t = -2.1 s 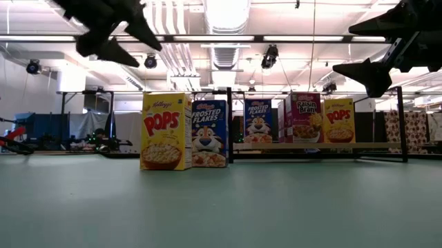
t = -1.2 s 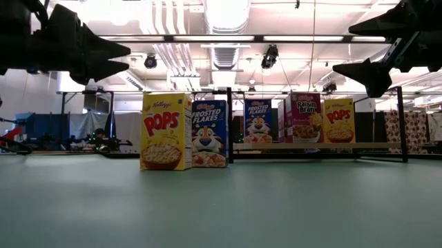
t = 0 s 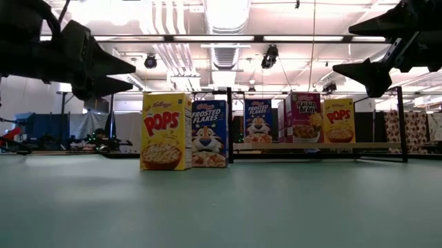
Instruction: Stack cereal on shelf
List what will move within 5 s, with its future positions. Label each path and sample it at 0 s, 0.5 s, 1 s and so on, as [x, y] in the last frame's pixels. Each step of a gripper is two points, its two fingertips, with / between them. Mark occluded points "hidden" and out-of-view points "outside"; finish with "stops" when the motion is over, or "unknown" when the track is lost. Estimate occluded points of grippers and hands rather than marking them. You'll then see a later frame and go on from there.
robot's left gripper: [132, 85]/[135, 70] [133, 85]/[136, 69] [131, 57]/[132, 30] [129, 51]/[129, 23] [120, 37]/[116, 5] [111, 28]/outside [120, 56]/[119, 30] [117, 77]/[117, 59] [118, 79]/[118, 62] stops
robot's right gripper: [346, 37]/[332, 71] [346, 37]/[332, 71] [346, 37]/[332, 71] [346, 37]/[332, 71] [351, 17]/[332, 57] [336, 16]/[327, 54] [319, 12]/[323, 50] [316, 36]/[339, 62] [296, 34]/[328, 56] [280, 45]/[318, 61] [253, 52]/[293, 68]

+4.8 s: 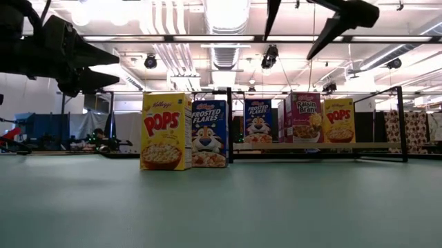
blue Frosted Flakes box: [210, 134] [210, 134] [210, 134] [210, 134] [209, 134] [207, 134] [207, 134] [204, 132] [207, 133] [207, 134] [219, 134]
robot's right gripper: [265, 45]/[305, 62] [231, 77]/[272, 87] [196, 92]/[236, 100] [190, 97]/[229, 105] [189, 94]/[228, 102] [189, 85]/[228, 94] [189, 104]/[227, 111] [185, 113]/[222, 120] [191, 116]/[229, 121] [195, 118]/[225, 122] [206, 112]/[235, 114]

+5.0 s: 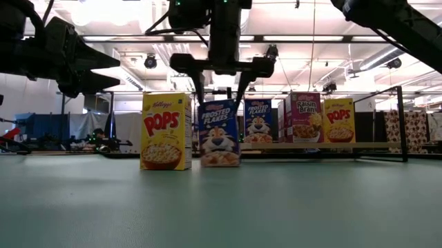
blue Frosted Flakes box: [219, 134] [239, 118] [247, 111] [264, 107] [265, 117] [263, 118] [263, 118] [261, 118] [260, 118] [263, 118] [264, 118]
robot's right gripper: [206, 112]/[235, 114] [223, 97]/[253, 97] [232, 89]/[260, 90] [252, 86]/[277, 89] [254, 99]/[278, 101] [252, 99]/[276, 103] [253, 100]/[277, 103] [250, 99]/[277, 103] [249, 98]/[278, 103] [251, 98]/[280, 102] [253, 98]/[285, 101]

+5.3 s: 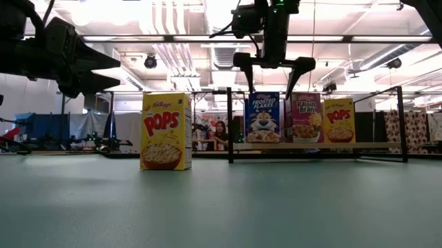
yellow Pops box: [166, 132] [166, 132] [166, 132] [166, 132] [166, 132] [166, 132] [166, 132] [162, 132] [157, 132] stops
robot's right gripper: [252, 98]/[285, 101] [252, 95]/[284, 98] [254, 99]/[287, 101] [252, 93]/[286, 96] [252, 87]/[288, 89] [198, 76]/[241, 92] [157, 72]/[197, 99] [148, 81]/[189, 110] [140, 87]/[181, 117] [154, 78]/[192, 106] [169, 87]/[192, 101]

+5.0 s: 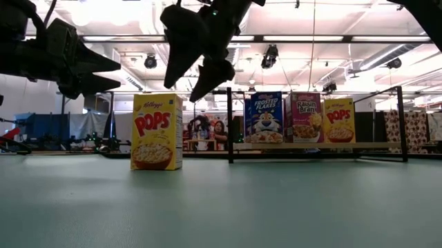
yellow Pops box: [157, 132] [157, 132] [163, 131] [193, 130] [224, 122] [259, 105] [292, 107] [324, 114] [350, 121] [366, 126] [382, 131]
robot's right gripper: [169, 87]/[192, 101] [150, 96]/[174, 109] [148, 118]/[175, 124] [174, 124]/[191, 128] [220, 123]/[233, 125] [246, 97]/[260, 99] [281, 93]/[295, 92] [309, 101]/[324, 102] [341, 120]/[356, 120] [371, 129]/[388, 128] [371, 130]/[396, 129]

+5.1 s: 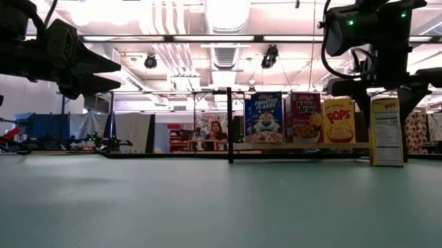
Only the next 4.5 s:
yellow Pops box: [385, 132] [385, 132] [385, 132] [385, 132] [383, 132] [382, 132] [380, 132] [380, 132] [381, 132] [375, 133]
robot's right gripper: [369, 130]/[397, 128] [357, 124]/[398, 121] [387, 103]/[416, 96] [393, 102]/[403, 96] [372, 106]/[382, 99] [373, 118]/[382, 110] [369, 120]/[381, 112] [373, 113]/[383, 107] [378, 119]/[385, 111] [367, 119]/[378, 114]

